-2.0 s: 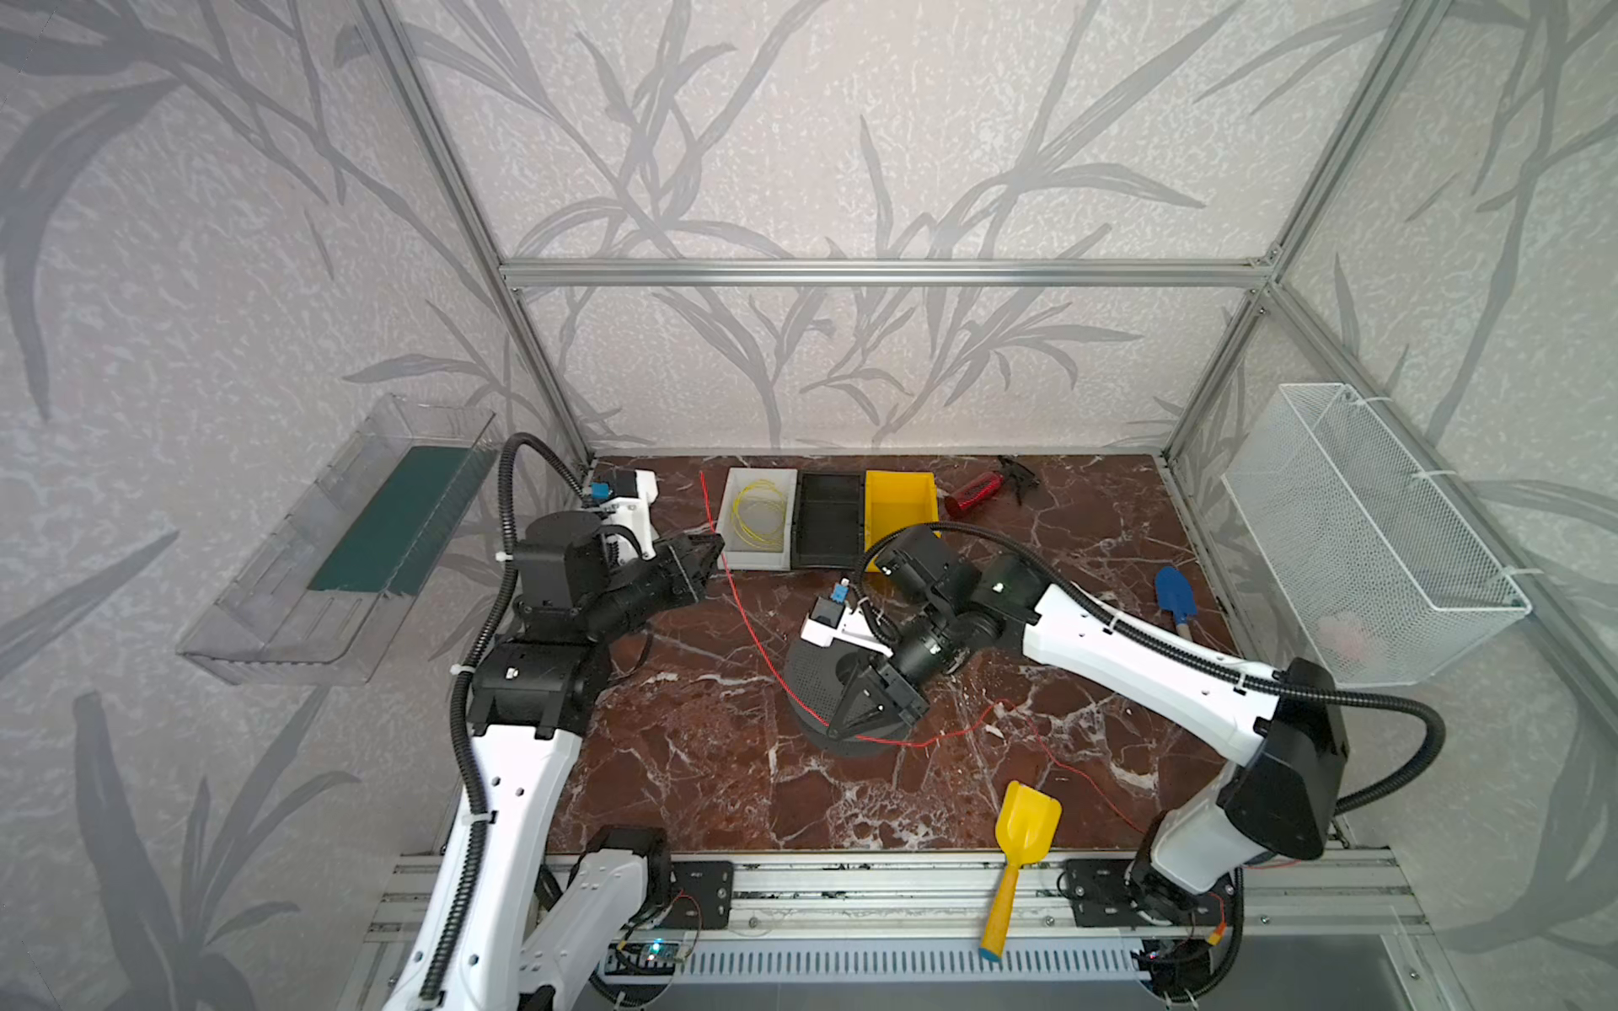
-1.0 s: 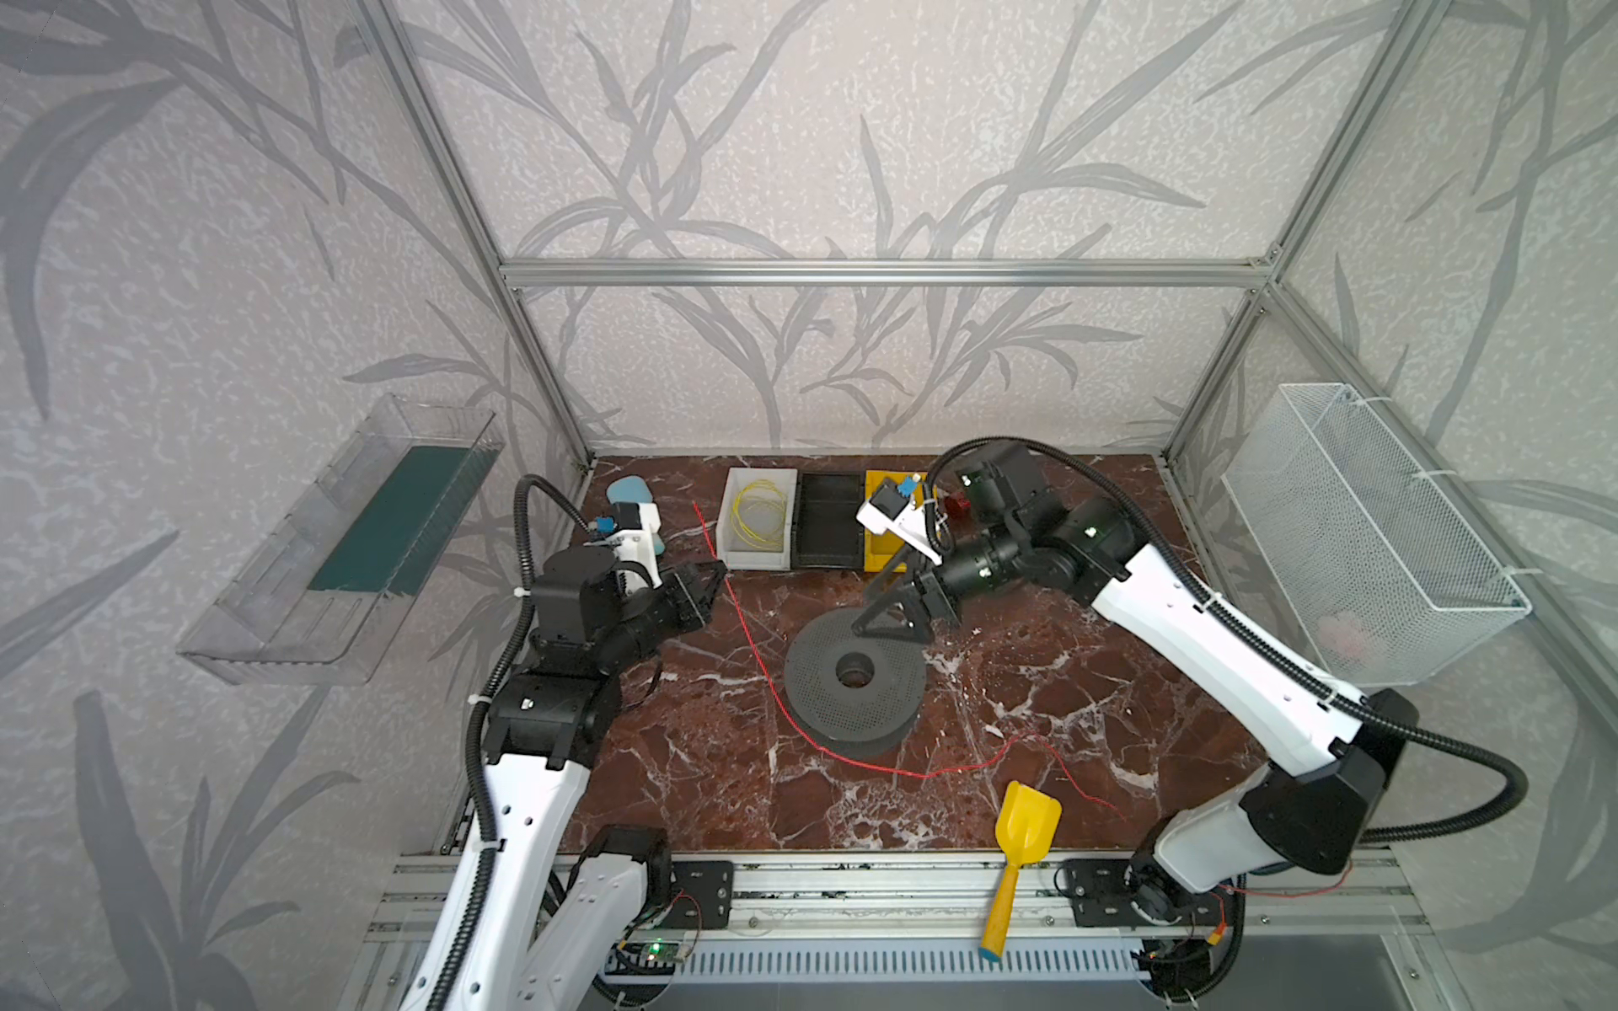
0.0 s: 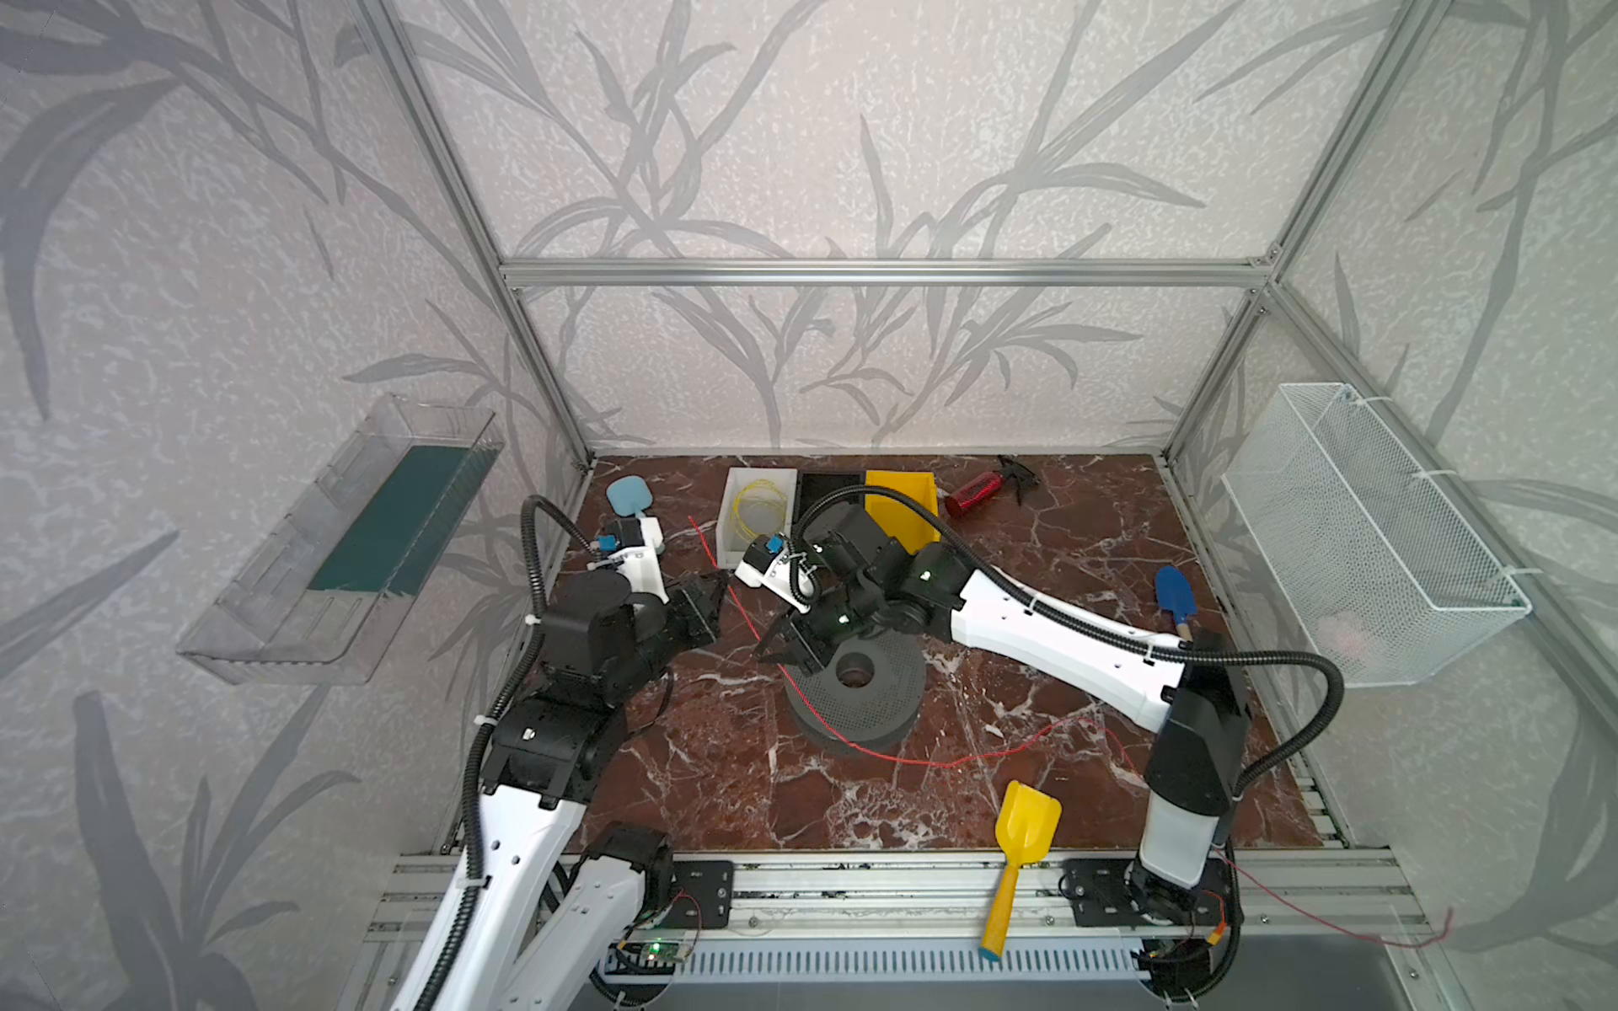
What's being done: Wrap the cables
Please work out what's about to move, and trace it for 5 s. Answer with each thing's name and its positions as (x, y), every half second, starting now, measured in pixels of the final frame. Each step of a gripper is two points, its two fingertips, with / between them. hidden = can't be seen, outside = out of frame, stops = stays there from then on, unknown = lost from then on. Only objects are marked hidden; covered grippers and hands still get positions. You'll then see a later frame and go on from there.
gray cable spool: (854, 680) (854, 680) (854, 680) (854, 680) (865, 675) (828, 645) (801, 627) stops
thin red cable: (1001, 753) (1011, 786) (1062, 789) (1062, 789) (1062, 789) (1079, 799) (1092, 818) (1092, 844) (1062, 852) (1054, 843) (1058, 822)
robot's left gripper: (724, 575)/(724, 575) (701, 589)/(739, 571) (726, 636)/(757, 616) (782, 698)/(806, 679) (816, 681)/(821, 677) (801, 619)/(802, 618) (807, 603)/(808, 603) (816, 609)/(836, 604) (748, 579)/(795, 562) (725, 611)/(781, 603) (747, 598)/(802, 594)
robot's right gripper: (755, 657)/(756, 657) (783, 660)/(784, 660) (839, 657)/(839, 657) (840, 656)/(841, 656) (838, 659)/(839, 659) (857, 646)/(857, 646) (897, 691)/(897, 691) (911, 686)/(911, 686) (881, 709)/(882, 709) (833, 718)/(833, 718) (816, 721)/(816, 721)

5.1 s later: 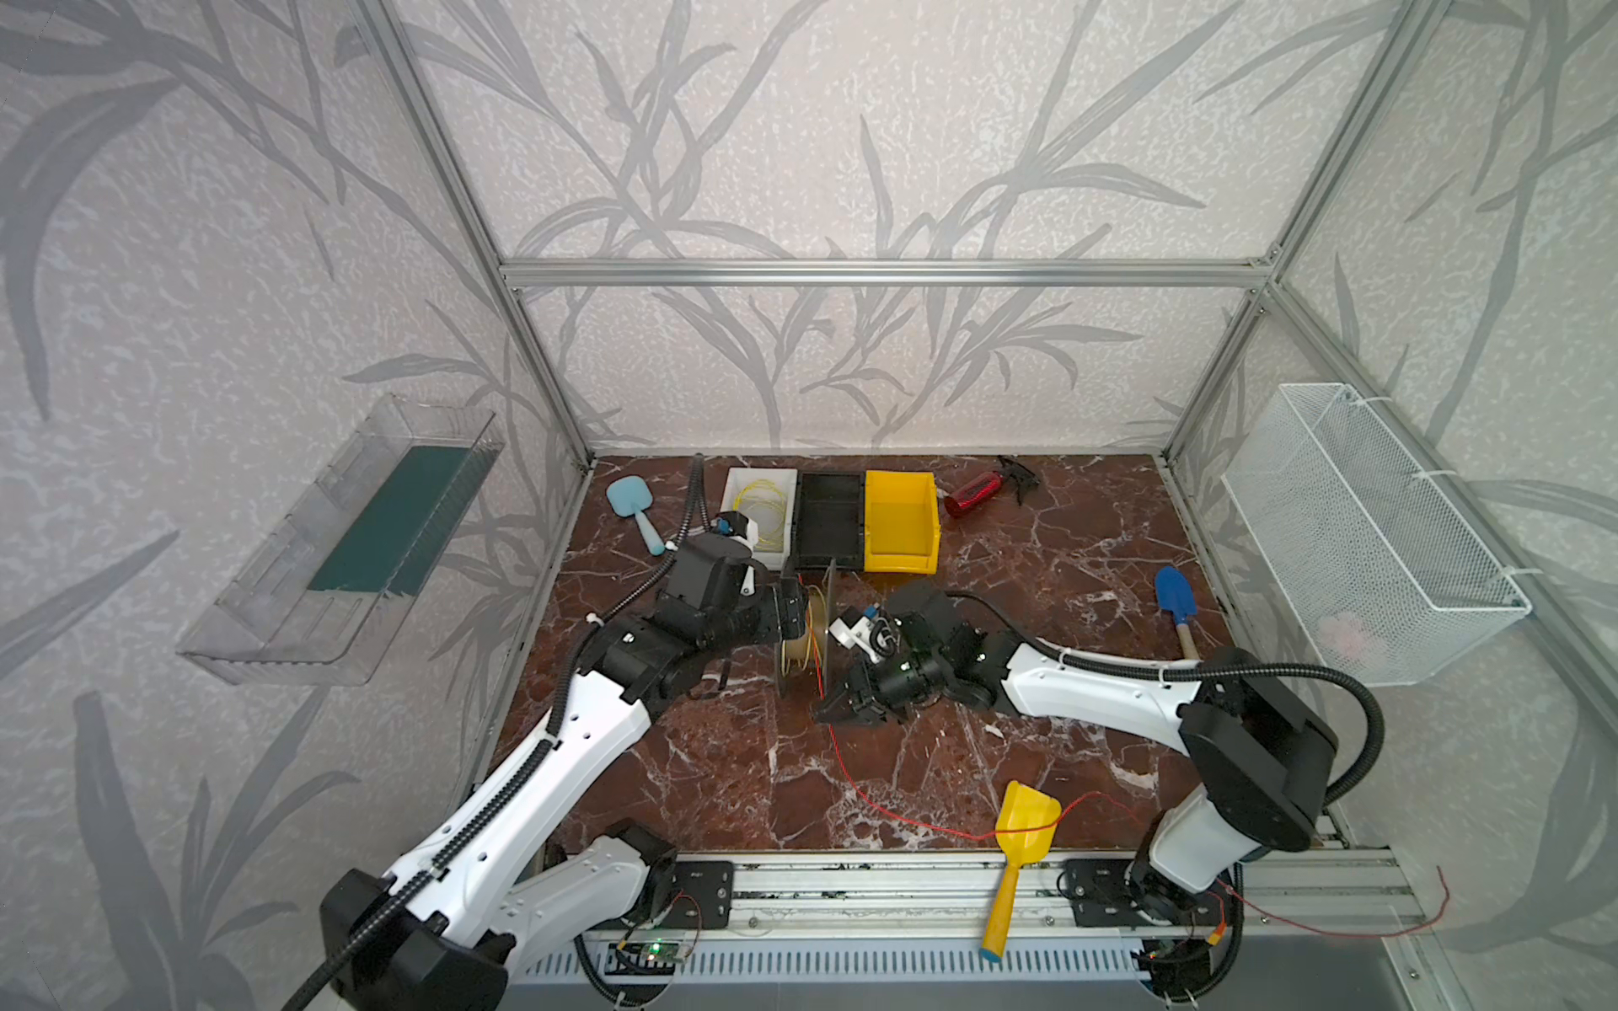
gray cable spool: (804, 629) (801, 629) (801, 629) (806, 622) (804, 619) (807, 585) (815, 578) (818, 573) (812, 566) (804, 552) (803, 604)
thin red cable: (1057, 819) (1052, 816) (1052, 816) (1052, 811) (1054, 793) (1036, 789) (1033, 795) (1029, 794) (1016, 791) (1072, 759) (1140, 692)
robot's left gripper: (748, 598)/(804, 594) (766, 594)/(808, 595) (779, 597)/(797, 597) (784, 597)/(786, 597) (778, 601)/(779, 601) (774, 556)/(775, 556) (785, 549)/(786, 549) (787, 548)/(788, 548) (775, 542)/(776, 542) (737, 531)/(738, 530) (756, 603)/(758, 603)
robot's right gripper: (814, 720)/(814, 720) (809, 716)/(809, 716) (810, 718)/(811, 718) (807, 714)/(808, 714) (810, 709)/(834, 707) (876, 733)/(897, 715) (908, 708)/(926, 688) (894, 762)/(908, 733) (937, 825)/(941, 816) (935, 750)/(935, 750) (904, 610)/(904, 610)

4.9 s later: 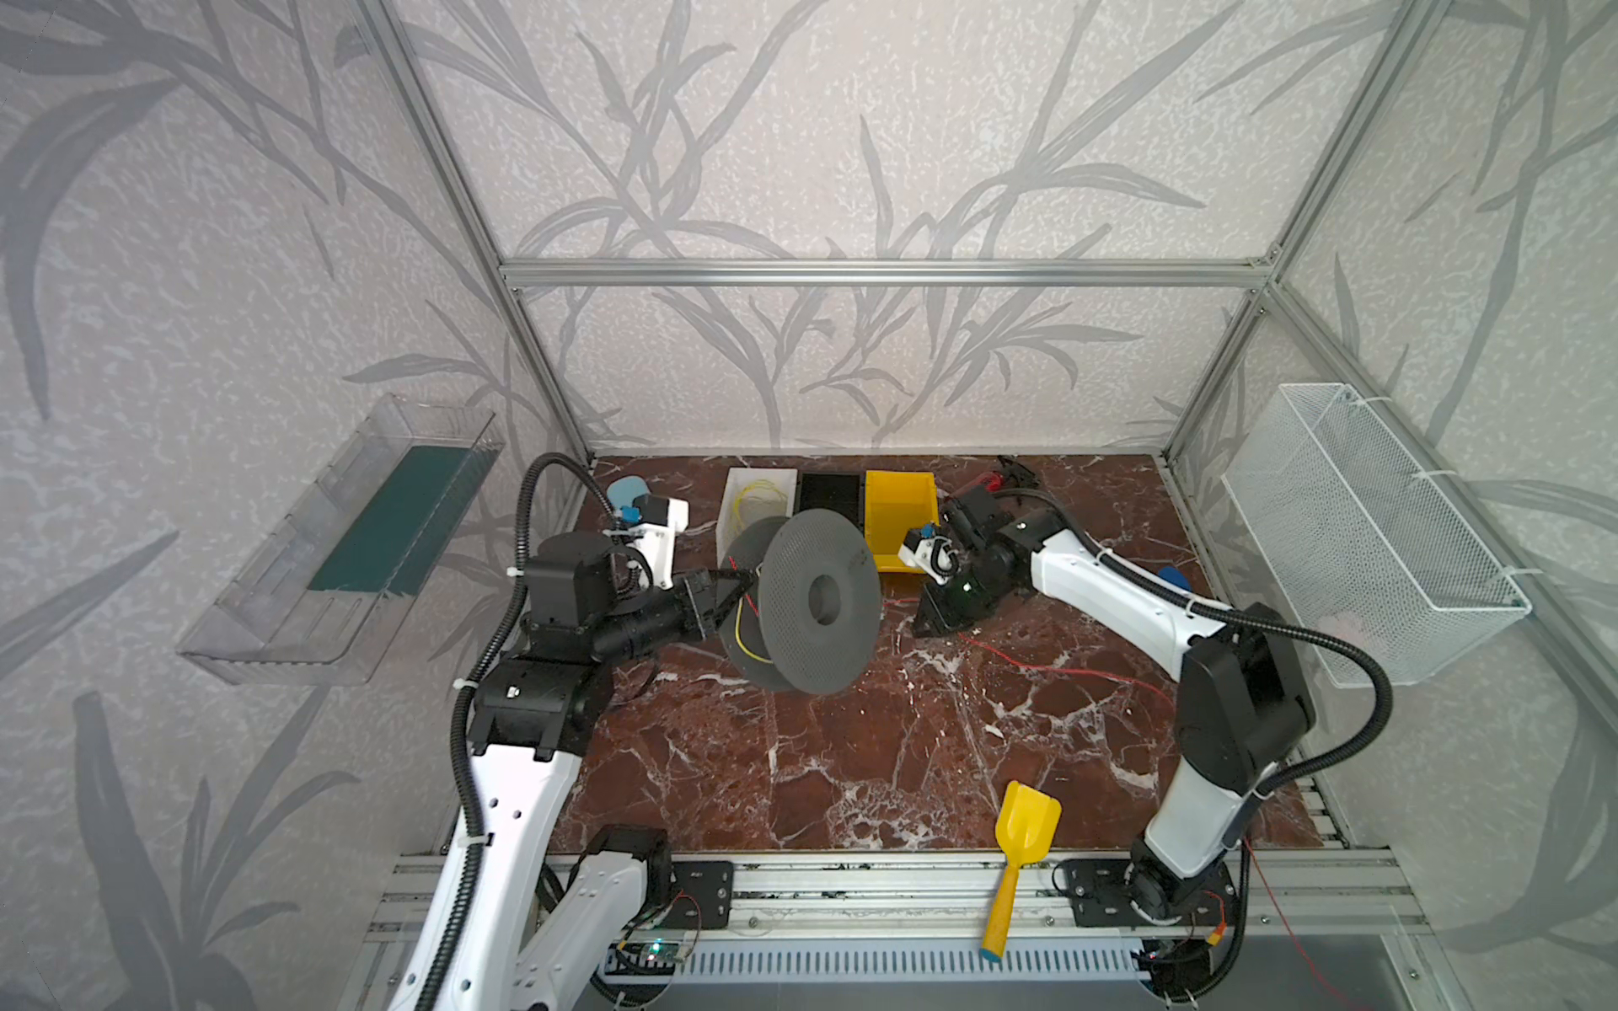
gray cable spool: (799, 602) (819, 614) (831, 601) (828, 575) (819, 556) (804, 524) (768, 483) (771, 529) (814, 652) (831, 610) (834, 579)
thin red cable: (1150, 685) (1101, 719) (1037, 780) (1012, 792) (966, 814) (909, 810) (953, 782) (986, 739) (986, 687) (1007, 662) (967, 689)
robot's left gripper: (748, 576)/(749, 576) (792, 637)/(794, 638) (805, 602)/(806, 603) (801, 580)/(803, 581) (791, 566)/(793, 566) (765, 536)/(766, 536) (718, 507)/(719, 506) (709, 528)/(710, 528) (768, 643)/(769, 643) (806, 626)/(808, 626) (820, 595)/(822, 595)
robot's right gripper: (912, 637)/(912, 637) (875, 585)/(875, 585) (840, 619)/(845, 620) (857, 703)/(871, 697) (850, 792)/(850, 792) (878, 854)/(883, 846) (906, 795)/(906, 795) (939, 639)/(939, 639) (924, 574)/(924, 574) (871, 559)/(871, 559) (853, 603)/(853, 603)

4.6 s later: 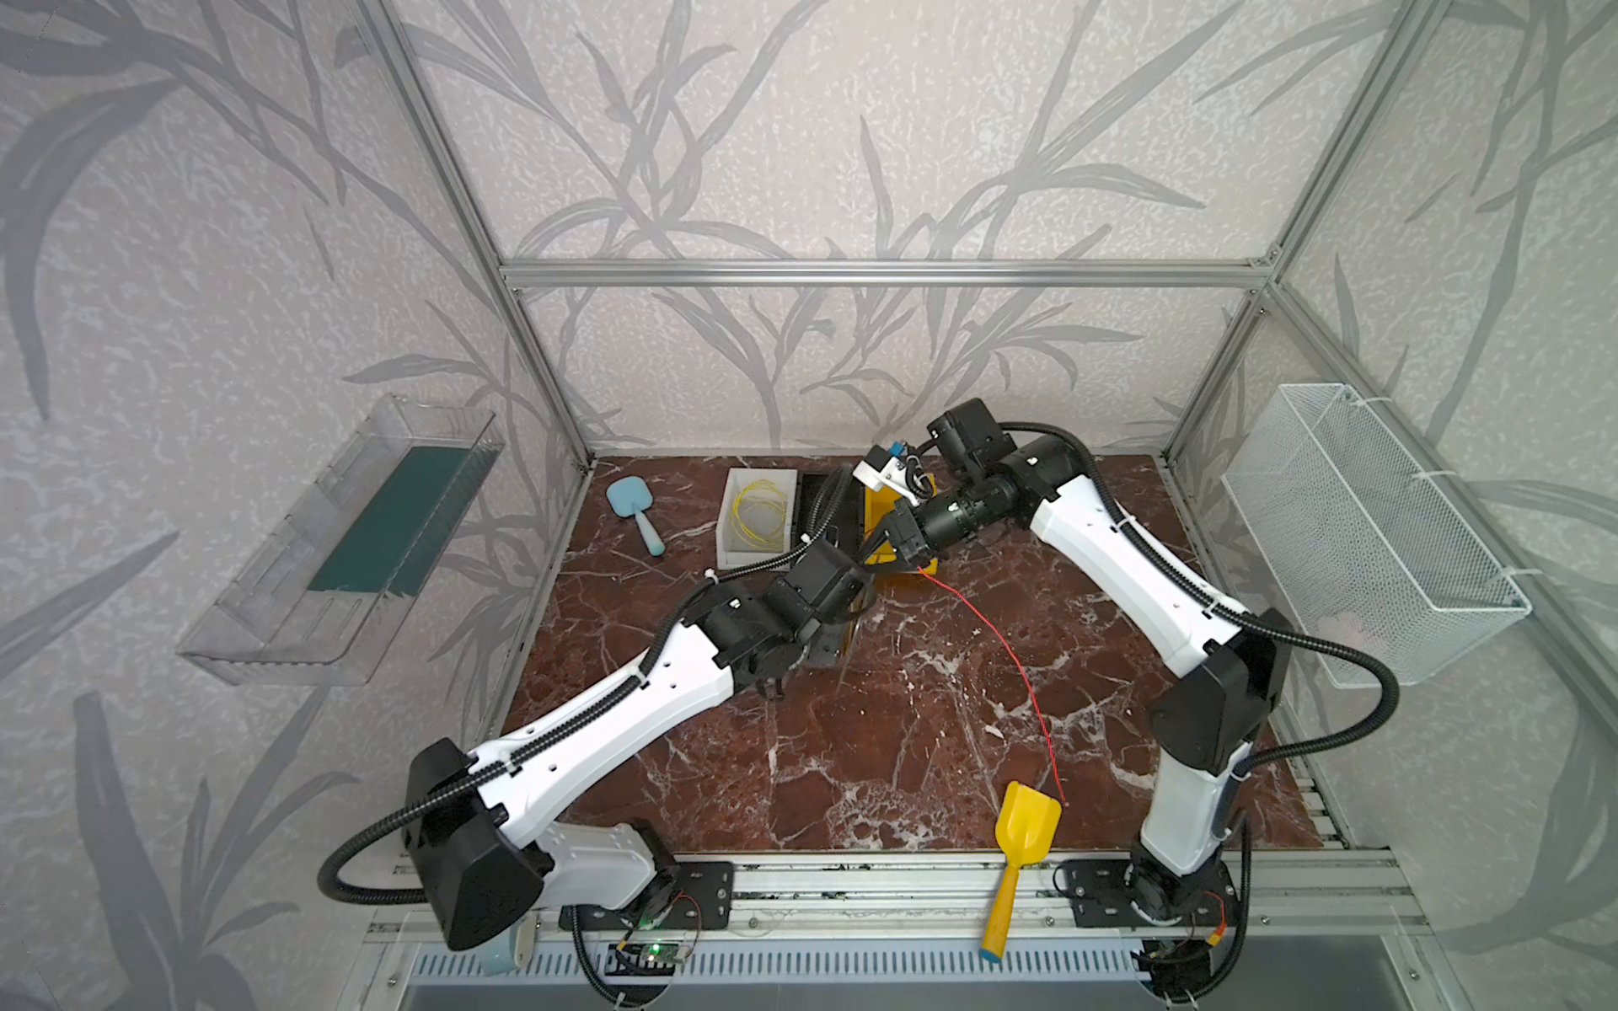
gray cable spool: (834, 602) (834, 574) (834, 556) (837, 543) (822, 551) (843, 618) (855, 644) (861, 642) stops
thin red cable: (1011, 657) (956, 697) (938, 723) (915, 715) (946, 677) (960, 658) (963, 645) (959, 638) (941, 642) (920, 652) (920, 650)
robot's left gripper: (808, 614)/(809, 615) (817, 588)/(819, 588) (818, 576)/(820, 575) (802, 554)/(804, 553) (769, 558)/(770, 557) (784, 610)/(786, 610) (826, 649)/(828, 650) (834, 626)/(836, 627) (846, 655)/(847, 656) stops
robot's right gripper: (852, 568)/(852, 568) (857, 631)/(857, 631) (885, 716)/(886, 715) (904, 782)/(904, 782) (941, 731)/(941, 731) (945, 667)/(945, 667) (932, 620)/(932, 620) (910, 618)/(910, 618) (908, 653)/(912, 657) (941, 678)/(950, 683) (983, 685)/(992, 687)

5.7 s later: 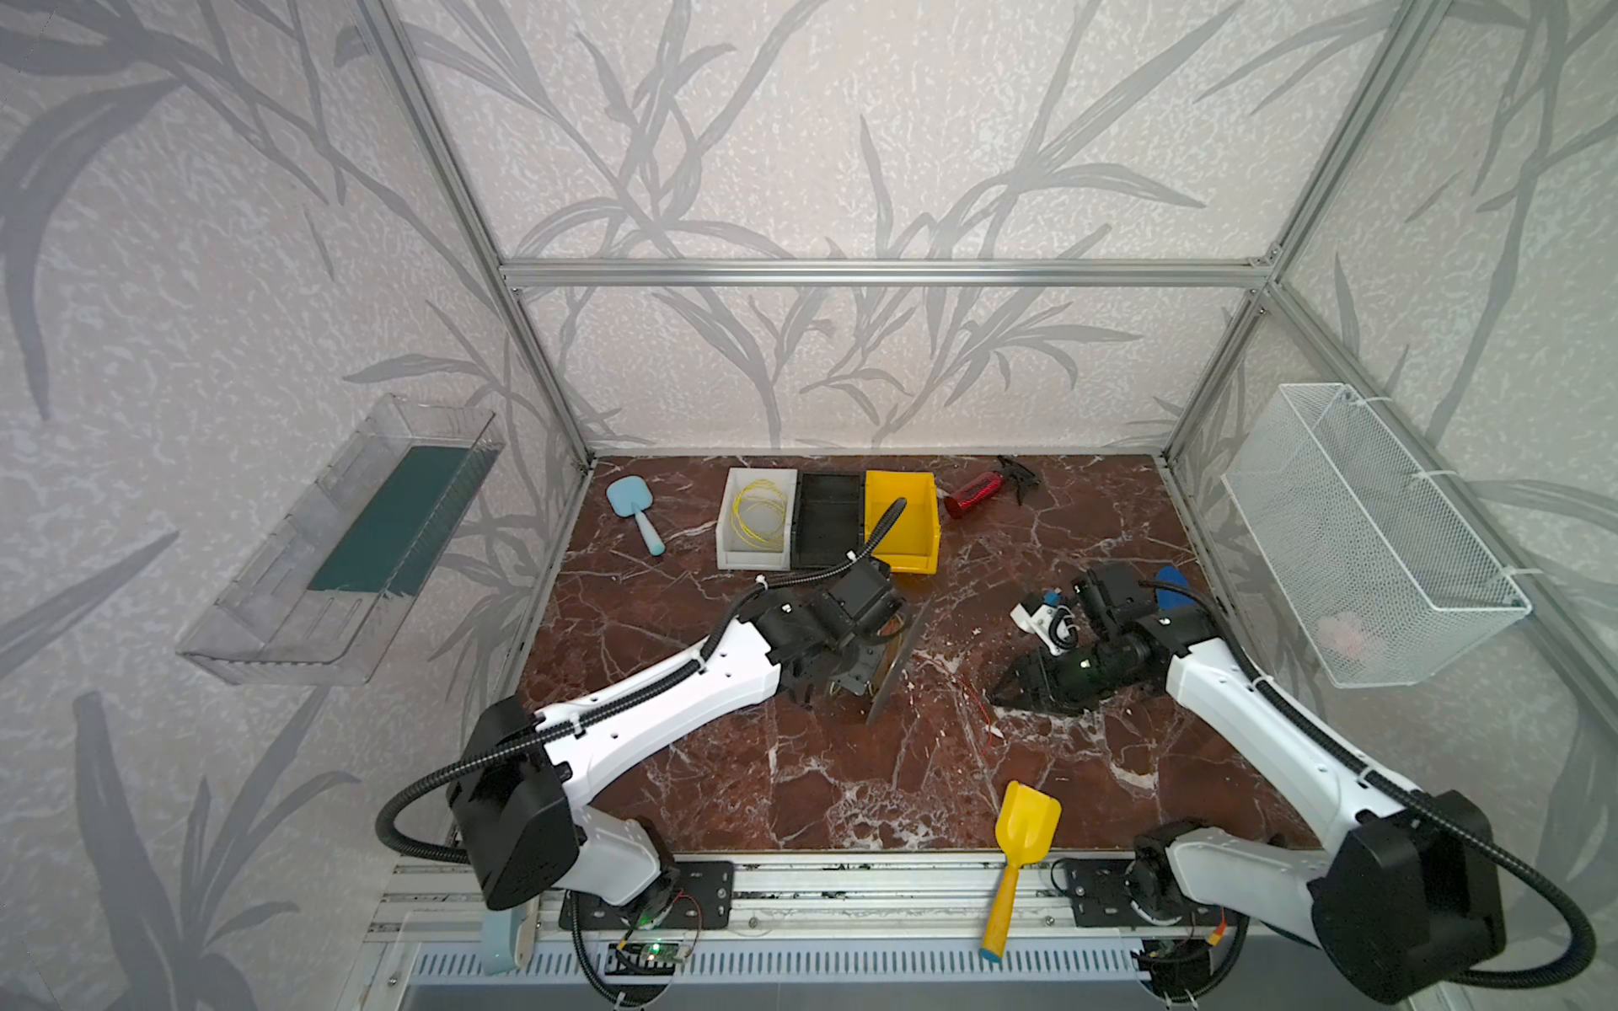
gray cable spool: (870, 647) (852, 643) (851, 622) (851, 613) (847, 611) (847, 609) (848, 620) (852, 646) (858, 645) (868, 603) (877, 561)
thin red cable: (920, 650) (903, 651) (900, 643) (903, 642) (902, 644) (900, 642) (897, 633) (888, 612) (880, 599) stops
robot's left gripper: (848, 650)/(850, 651) (813, 641)/(814, 642) (812, 628)/(814, 628) (808, 618)/(810, 618) (807, 616)/(809, 617) (808, 613)/(810, 614) (807, 613)/(809, 614) (813, 645)/(814, 646) (819, 644)/(820, 644) (821, 591)/(823, 591) (828, 574)/(829, 573)
robot's right gripper: (991, 699)/(1011, 704) (983, 694)/(1012, 699) (945, 675)/(966, 679) (973, 724)/(997, 736) (969, 729)/(985, 749) (961, 733)/(969, 744) (965, 736)/(966, 737) (981, 606)/(981, 606) (890, 535)/(891, 535) (870, 682)/(870, 681) (942, 646)/(942, 645)

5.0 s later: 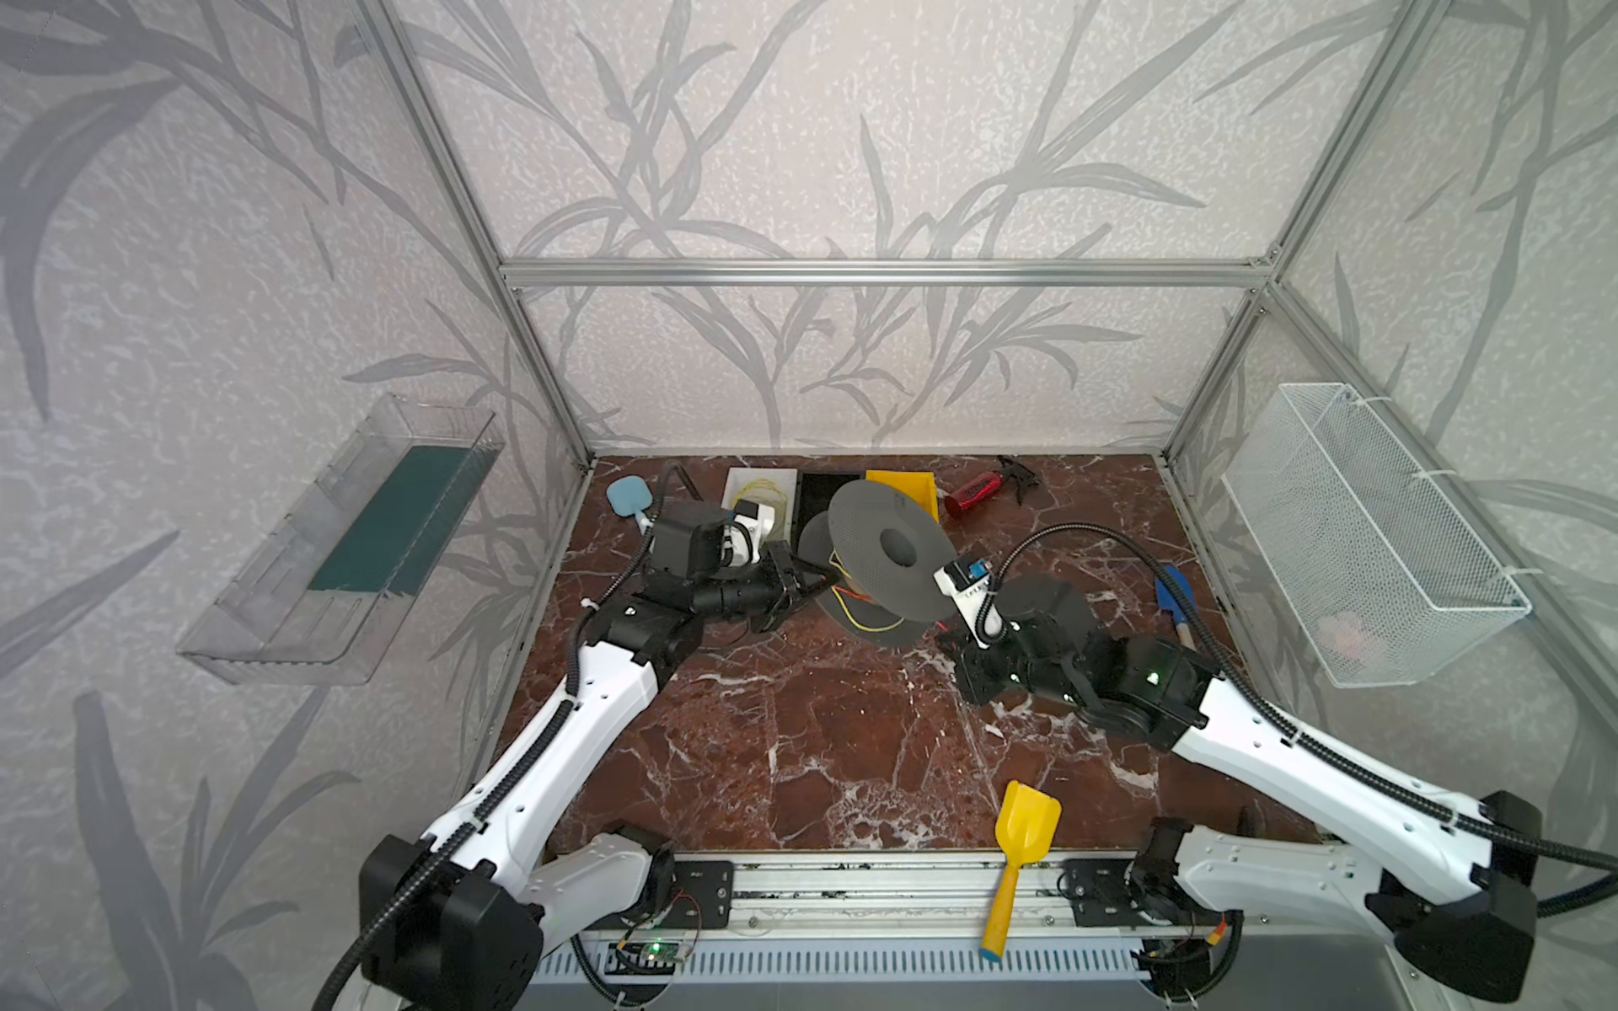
gray cable spool: (877, 561) (886, 547) (891, 541) (900, 531) (906, 518) (913, 518) (921, 527) (918, 563) (912, 606) (906, 649) (898, 662)
robot's left gripper: (828, 574)/(829, 573) (834, 572)/(834, 571) (846, 581)/(846, 580) (855, 573)/(856, 572) (864, 567)/(864, 566) (871, 571)/(870, 570) (874, 579)/(874, 578) (858, 593)/(858, 592) (861, 678)/(862, 677) (858, 682)/(859, 682) (824, 703)/(837, 695)
robot's right gripper: (942, 646)/(942, 646) (965, 578)/(965, 577) (970, 561)/(971, 561) (974, 539)/(974, 539) (974, 530)/(975, 530) (992, 508)/(1004, 497) (1012, 513)/(1022, 506) (1023, 549)/(1057, 543) (1012, 567)/(1054, 564) (973, 587)/(1010, 581) (950, 605)/(985, 598)

